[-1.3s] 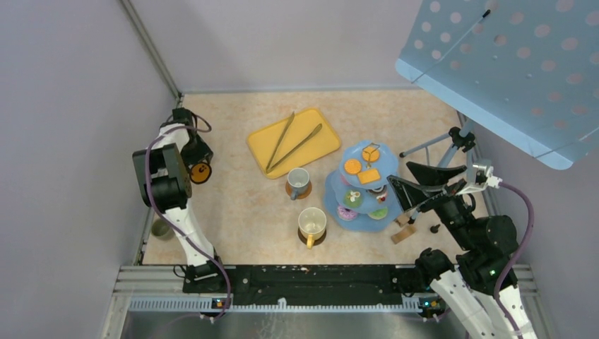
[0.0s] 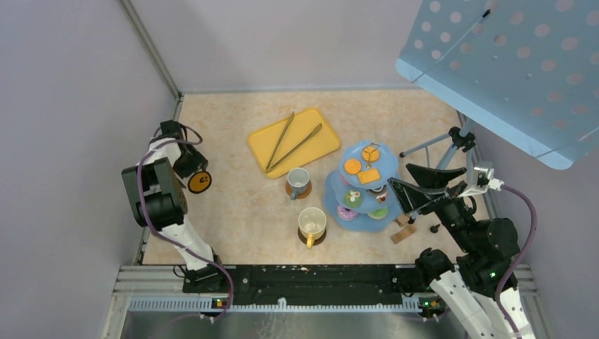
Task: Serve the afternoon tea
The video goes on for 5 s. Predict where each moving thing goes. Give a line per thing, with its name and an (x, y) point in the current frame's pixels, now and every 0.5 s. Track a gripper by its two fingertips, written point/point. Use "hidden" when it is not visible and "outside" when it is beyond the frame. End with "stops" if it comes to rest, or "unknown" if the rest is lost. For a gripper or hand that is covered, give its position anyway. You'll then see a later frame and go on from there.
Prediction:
orange coaster with black rim: (199, 182) (199, 182) (204, 180) (221, 177) (229, 175) (234, 173) (237, 177) (249, 197) (262, 210) (272, 216) (272, 216)
robot's left gripper: (186, 187)/(203, 172) (185, 188)/(201, 173) (192, 183)/(208, 169) (210, 177)/(228, 166) (219, 177)/(239, 169) (223, 175)/(244, 166) (227, 174)/(245, 167) (236, 193)/(255, 187) (261, 211)/(282, 205) (213, 181)/(238, 166) (157, 212)/(171, 187)

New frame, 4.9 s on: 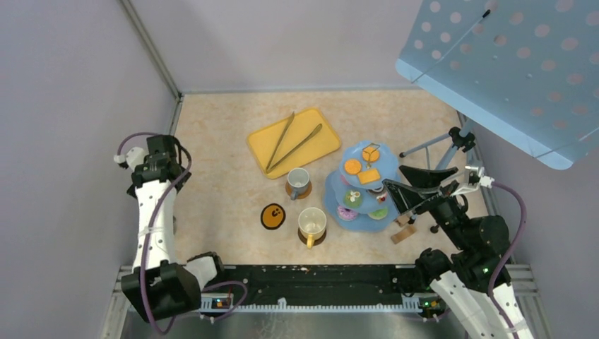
small olive-grey cup: hidden hidden hidden hidden hidden (180, 199) hidden hidden (274, 210) stops
robot's left gripper: (159, 207)/(177, 184) (159, 222)/(162, 197) (162, 225)/(160, 205) (163, 226)/(161, 210) (165, 223)/(165, 218) (180, 199)/(180, 199) (249, 177)/(249, 177) (283, 212)/(283, 212) (283, 213)/(283, 213) (280, 216)/(280, 216) (278, 219)/(278, 219)

